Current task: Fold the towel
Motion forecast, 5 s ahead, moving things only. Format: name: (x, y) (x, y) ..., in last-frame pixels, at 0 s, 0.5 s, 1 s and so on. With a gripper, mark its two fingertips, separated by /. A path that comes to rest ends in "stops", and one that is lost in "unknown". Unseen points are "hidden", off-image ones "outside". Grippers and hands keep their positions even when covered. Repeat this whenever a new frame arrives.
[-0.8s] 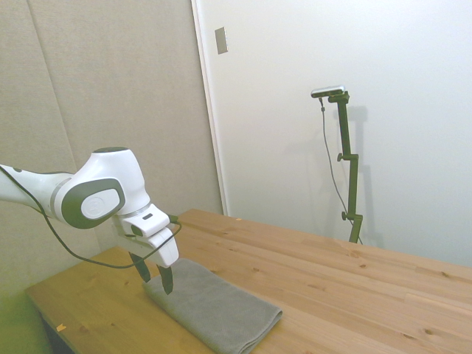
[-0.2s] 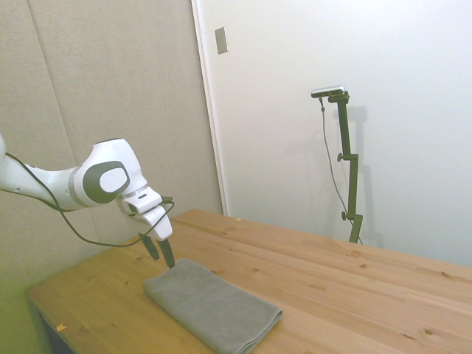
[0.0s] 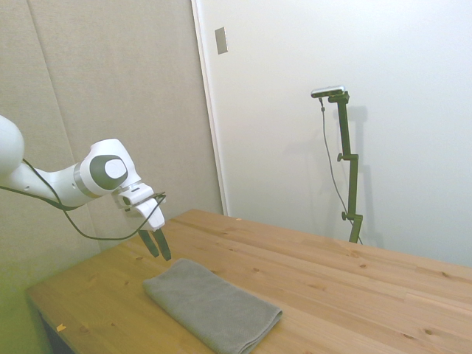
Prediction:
grey towel: (212, 306) (212, 306) (212, 306) (212, 306) (212, 306) (212, 306) (209, 302) (209, 297) (214, 298) (223, 301) (240, 304)
gripper: (169, 258)/(158, 255) (167, 260)/(158, 263) (165, 269)/(157, 274) (175, 274)/(168, 280) (176, 275)/(168, 280) (174, 279)/(169, 282) (173, 273)/(171, 274) (172, 256)/(172, 256) (191, 269)/(190, 269) (212, 281)/(212, 280) (229, 284)/(229, 284)

